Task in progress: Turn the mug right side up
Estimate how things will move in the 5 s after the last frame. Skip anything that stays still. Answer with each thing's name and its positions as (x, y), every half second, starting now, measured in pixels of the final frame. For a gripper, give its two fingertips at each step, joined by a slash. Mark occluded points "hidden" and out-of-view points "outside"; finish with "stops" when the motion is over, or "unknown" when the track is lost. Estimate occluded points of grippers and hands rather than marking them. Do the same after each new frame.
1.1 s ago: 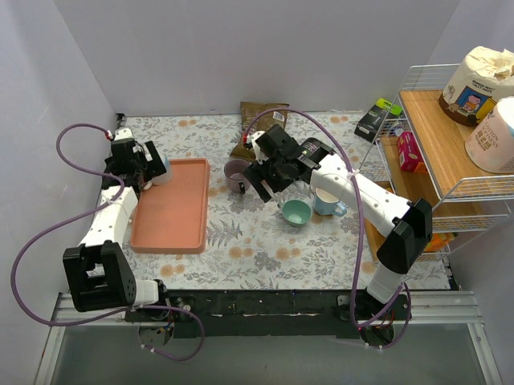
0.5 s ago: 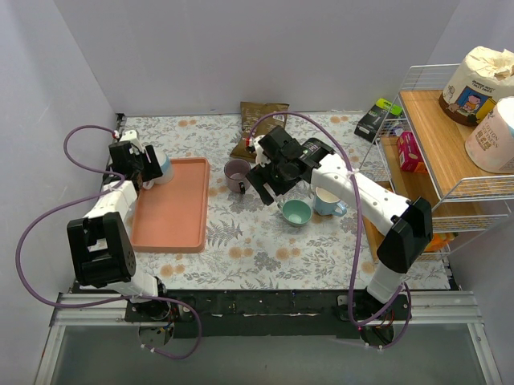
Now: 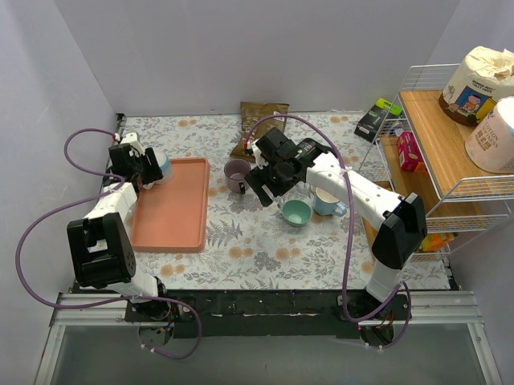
blue and white mug: (159, 167) (160, 165) (161, 163) (161, 160) (161, 160) (166, 158) (186, 145) (202, 112) (200, 109) (197, 111) (203, 121)
salmon plastic tray: (170, 205) (170, 202) (170, 200) (170, 198) (171, 196) stops
robot's left gripper: (145, 174)/(160, 170) (139, 175)/(154, 172) (146, 172)/(156, 170) (153, 172)/(158, 171) (153, 171)/(160, 170) (160, 170)/(164, 170) (178, 155)/(181, 154) (199, 133)/(201, 133) (198, 133)/(198, 134) (198, 135)/(198, 136) (195, 132)/(196, 132)
robot's right gripper: (263, 204)/(281, 189) (261, 206)/(279, 192) (260, 208)/(277, 195) (259, 209)/(276, 196) (259, 209)/(276, 197) (259, 210)/(277, 199) (247, 205)/(267, 193) (227, 174)/(237, 160) (216, 153)/(219, 143) (206, 147)/(207, 140) (196, 142)/(196, 142)

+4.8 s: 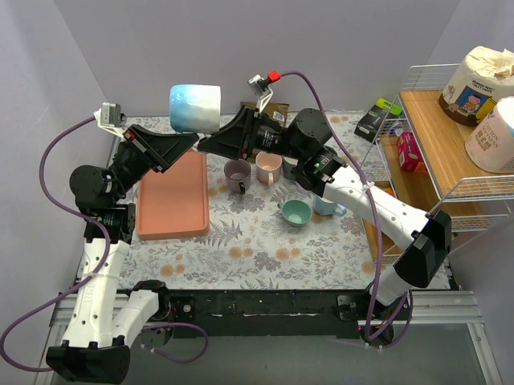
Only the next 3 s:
blue and white mug: (195, 110) (218, 143) (241, 177) (259, 205) (256, 210) stops
robot's left gripper: (198, 135)/(197, 135) (195, 133)/(197, 132) (179, 159)/(192, 143) (168, 181)/(185, 159) (168, 182)/(185, 160) (171, 190)/(189, 167) (174, 191)/(192, 168)
robot's right gripper: (198, 144)/(199, 141) (197, 145)/(198, 145) (233, 168)/(235, 167) (270, 228)/(273, 227) (270, 232)/(272, 231) (257, 232)/(274, 222) (265, 208)/(290, 196)

